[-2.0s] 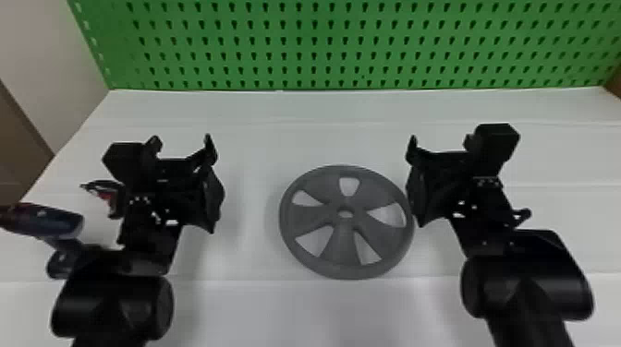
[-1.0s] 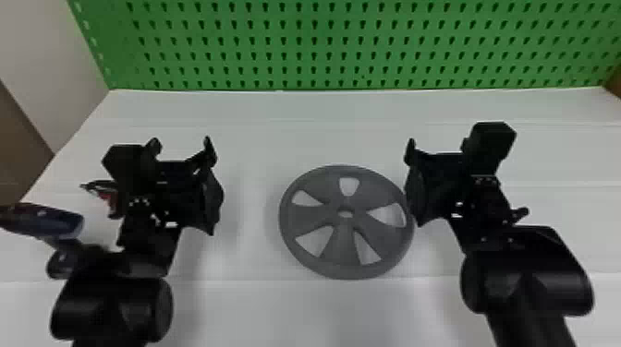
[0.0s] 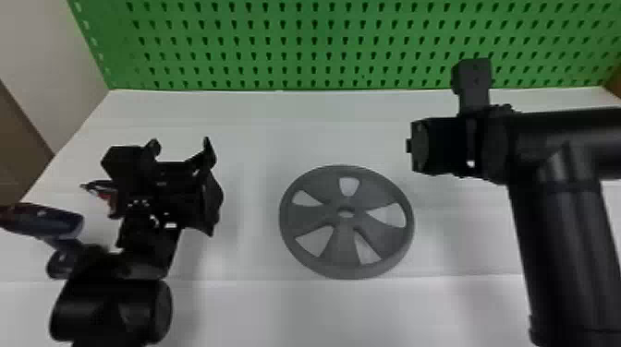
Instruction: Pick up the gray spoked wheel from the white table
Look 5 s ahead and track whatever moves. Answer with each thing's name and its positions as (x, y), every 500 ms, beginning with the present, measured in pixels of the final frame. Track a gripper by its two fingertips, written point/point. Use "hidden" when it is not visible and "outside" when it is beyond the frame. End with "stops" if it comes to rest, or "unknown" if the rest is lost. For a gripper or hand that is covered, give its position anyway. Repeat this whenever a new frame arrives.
robot's right gripper: (412, 146)/(461, 143) (418, 152)/(467, 149) (414, 176)/(459, 176) (410, 194)/(453, 194) (415, 199)/(458, 200) (410, 201)/(452, 201) (396, 202)/(437, 201) (393, 201)/(435, 197) (393, 192)/(436, 179) (379, 200)/(423, 188) (378, 204)/(423, 200)

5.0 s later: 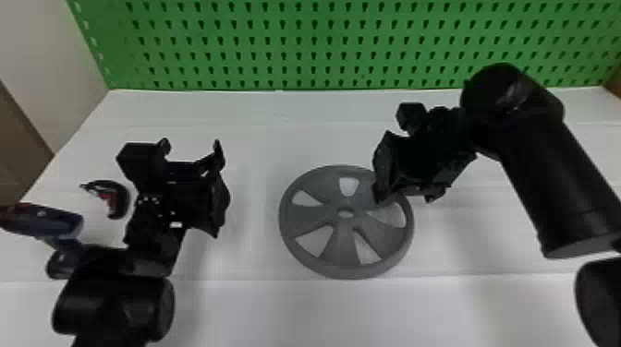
gray spoked wheel: (346, 221) (346, 221) (346, 221) (346, 221) (346, 221) (346, 221) (346, 221) (348, 224) (353, 235) (353, 228) (353, 219)
robot's right gripper: (378, 204)/(423, 200) (380, 202)/(426, 200) (384, 211)/(429, 209) (376, 216)/(418, 214) (386, 216)/(427, 211) (386, 218)/(426, 212) (394, 222)/(418, 218) (397, 221)/(420, 218) (407, 224)/(411, 223) (405, 222)/(410, 221) (408, 212)/(412, 211)

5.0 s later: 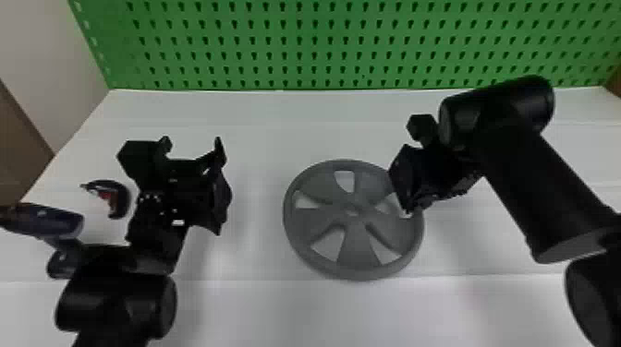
gray spoked wheel: (353, 219) (366, 180) (378, 143) (380, 131) (381, 119) (382, 107) (382, 116) (377, 124) stops
robot's left gripper: (176, 140)/(223, 142) (174, 143)/(221, 144) (174, 143)/(220, 144) (172, 142)/(219, 142) (166, 137)/(214, 138) (166, 131)/(214, 132) (168, 134)/(216, 134) (172, 139)/(219, 139) stops
robot's right gripper: (408, 212)/(412, 211) (422, 175)/(427, 175) (437, 143)/(442, 143) (439, 131)/(444, 131) (432, 117)/(437, 117) (443, 111)/(447, 111) (453, 114)/(458, 114) (452, 121)/(458, 121) (447, 122)/(452, 122) stops

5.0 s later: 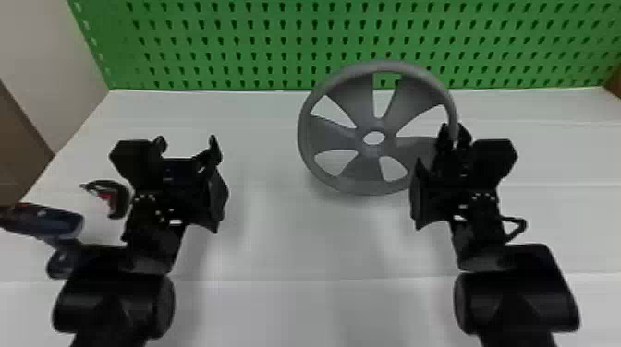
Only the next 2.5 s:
gray spoked wheel: (377, 128) (374, 129) (370, 130) (366, 131) stops
robot's left gripper: (171, 140)/(218, 140) (170, 141)/(217, 140) (166, 137)/(214, 137) (162, 136)/(210, 136) (158, 138)/(206, 137) (157, 138)/(205, 137)
robot's right gripper: (448, 124)/(454, 124) (446, 125)/(451, 125) (440, 128)/(446, 128) (436, 129)/(441, 129) (432, 131)/(438, 131) (431, 131)/(437, 131)

